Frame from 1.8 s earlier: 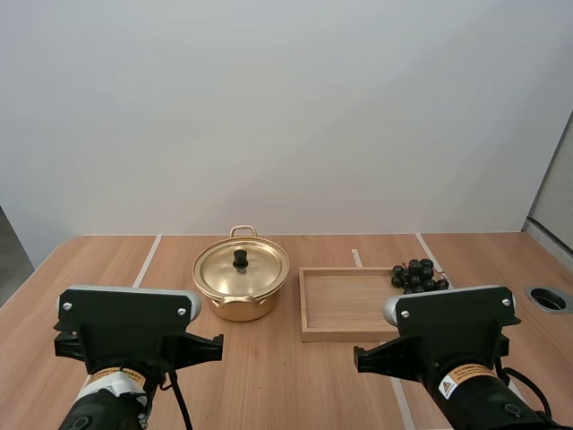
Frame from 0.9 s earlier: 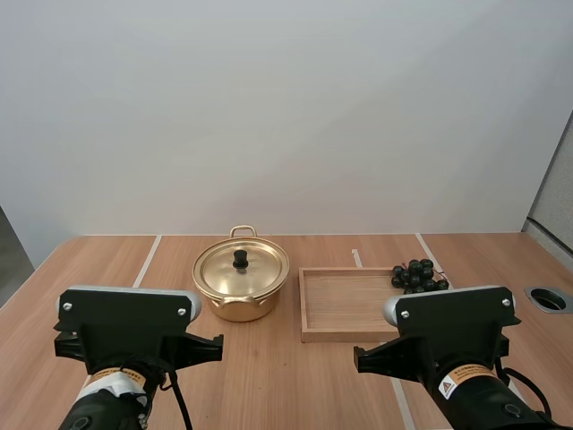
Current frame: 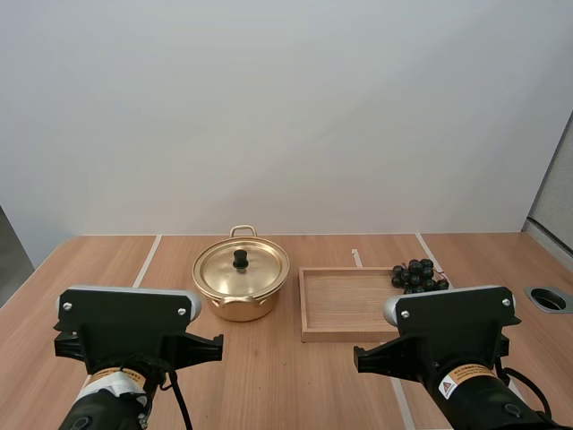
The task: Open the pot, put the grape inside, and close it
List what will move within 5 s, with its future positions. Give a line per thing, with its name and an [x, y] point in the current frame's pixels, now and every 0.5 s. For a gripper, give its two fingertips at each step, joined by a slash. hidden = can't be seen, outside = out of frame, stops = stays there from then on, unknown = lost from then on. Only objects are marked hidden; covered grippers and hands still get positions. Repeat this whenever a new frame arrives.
robot's left gripper: [164, 304]/[164, 304] [164, 304]/[164, 304] [161, 292]/[161, 292] [149, 231]/[149, 231] [152, 180]/[152, 180] [177, 186]/[177, 186] [164, 144]/[167, 144] [166, 150]/[211, 171] [228, 196]/[262, 216] [233, 231]/[264, 250] [226, 244]/[257, 263]
robot's right gripper: [403, 316]/[403, 316] [403, 316]/[403, 316] [404, 311]/[404, 311] [412, 249]/[412, 249] [406, 193]/[406, 193] [396, 194]/[396, 194] [394, 179]/[394, 179] [377, 187]/[424, 169] [394, 191]/[441, 170] stops

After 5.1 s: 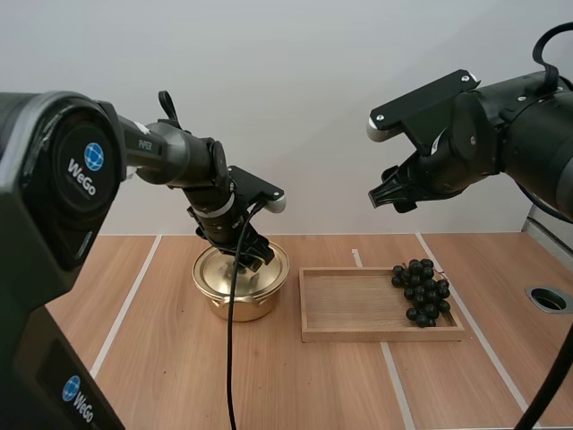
gold pot lid with black knob: [241, 267] [241, 267] [242, 260] [237, 186] [229, 147] [223, 115] [223, 114] [223, 114] [223, 114] [220, 106] [210, 71]
bunch of dark grapes: [422, 291] [422, 291] [422, 291] [422, 291] [422, 291] [422, 291] [422, 291] [422, 291] [419, 291] [416, 284] [415, 252]
robot's left gripper: [226, 244]/[257, 263] [232, 252]/[253, 263] [238, 245]/[249, 250] [232, 171]/[245, 178] [221, 114]/[236, 122] [214, 95]/[231, 104] [214, 94]/[231, 104] [214, 94]/[231, 104] [214, 94]/[231, 104] [213, 93]/[230, 102] [199, 56]/[218, 67]
robot's right gripper: [396, 191]/[444, 171] [396, 191]/[444, 171] [396, 191]/[444, 171] [401, 218]/[444, 201] [391, 253]/[430, 237] [403, 264]/[441, 252] [398, 275]/[435, 263] [396, 290]/[432, 278] [399, 288]/[427, 279] [403, 284]/[422, 278] [405, 239]/[425, 234]

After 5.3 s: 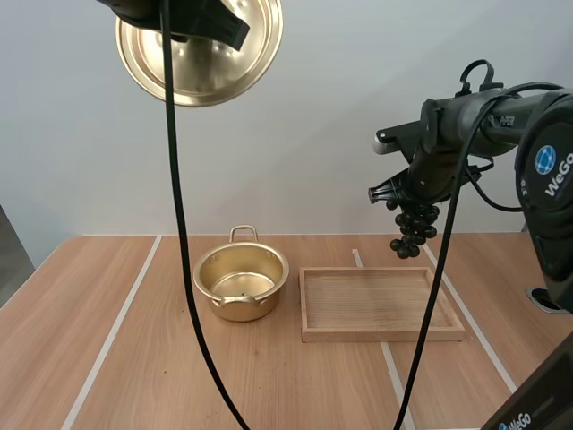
gold pot lid with black knob: [199, 35] [170, 0] hidden hidden hidden hidden hidden hidden hidden hidden hidden
bunch of dark grapes: [415, 221] [357, 191] [277, 204] [249, 230] [240, 246] [242, 261] [244, 269] [244, 274] [243, 279] stops
robot's left gripper: [184, 4]/[207, 17] outside outside outside outside outside stops
robot's right gripper: [400, 204]/[420, 200] [357, 177]/[376, 175] [256, 183]/[274, 177] [234, 216]/[250, 209] [230, 226]/[244, 219] [233, 249]/[246, 242] [235, 258]/[247, 251] [238, 273]/[250, 266] [240, 285]/[252, 278] [240, 288]/[251, 282] [228, 291]/[256, 278]

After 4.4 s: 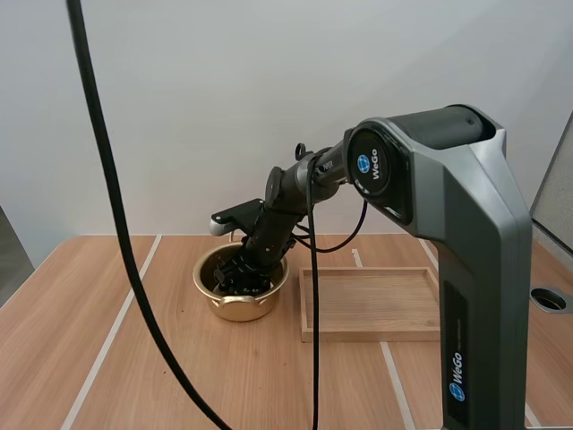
gold pot lid with black knob: hidden hidden hidden hidden [171, 0] [201, 43] [228, 119] [239, 199] [243, 222] [243, 239] [241, 247]
robot's left gripper: outside outside outside outside outside outside [218, 118]/[236, 125] [231, 185]/[246, 190] [235, 208]/[249, 213] [235, 227]/[249, 231] [232, 235]/[246, 240]
robot's right gripper: [240, 288]/[251, 282] [229, 291]/[255, 278] [225, 281]/[255, 266] [221, 240]/[253, 224] [281, 172]/[318, 154] [392, 134]/[394, 134] [402, 137]/[402, 137] stops

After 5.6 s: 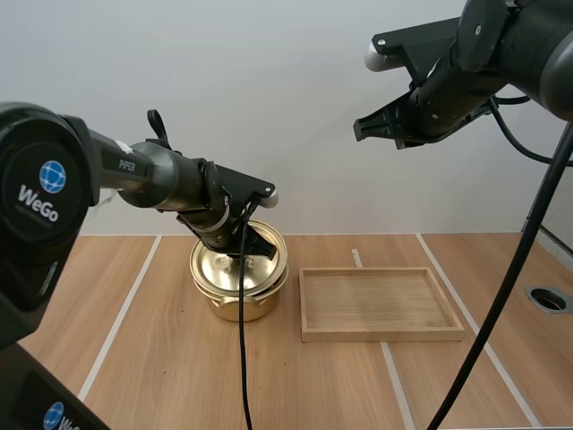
robot's left gripper: [233, 246]/[245, 251] [232, 248]/[245, 253] [233, 250]/[246, 255] [234, 258]/[247, 263] [235, 258]/[248, 263] [223, 254]/[257, 267] [221, 230]/[255, 245] [219, 166]/[253, 181] [231, 140]/[231, 140] [176, 125]/[176, 125] [171, 222]/[171, 222]
robot's right gripper: [401, 137]/[401, 137] [401, 137]/[401, 137] [401, 137]/[401, 137] [401, 137]/[401, 137] [401, 137]/[401, 137] [401, 137]/[401, 137] [401, 137]/[401, 137] [401, 137]/[401, 137] [396, 137]/[396, 137] [381, 149]/[381, 149] [396, 221]/[396, 221]

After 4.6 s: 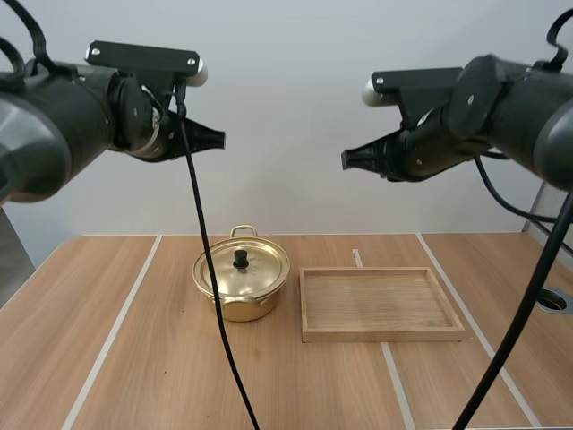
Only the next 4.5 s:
robot's left gripper: [170, 139]/[170, 139] [170, 236]/[170, 236] [163, 269]/[163, 269] [149, 267]/[149, 267] [148, 270]/[148, 270] [161, 308]/[161, 308] [161, 304]/[161, 304] [158, 293]/[158, 293] stops
robot's right gripper: [385, 166]/[385, 166] [398, 229]/[399, 229] [412, 255]/[412, 255] [417, 273]/[417, 273] [417, 269]/[417, 269] [413, 292]/[413, 292] [405, 314]/[405, 314] [400, 317]/[401, 317] stops

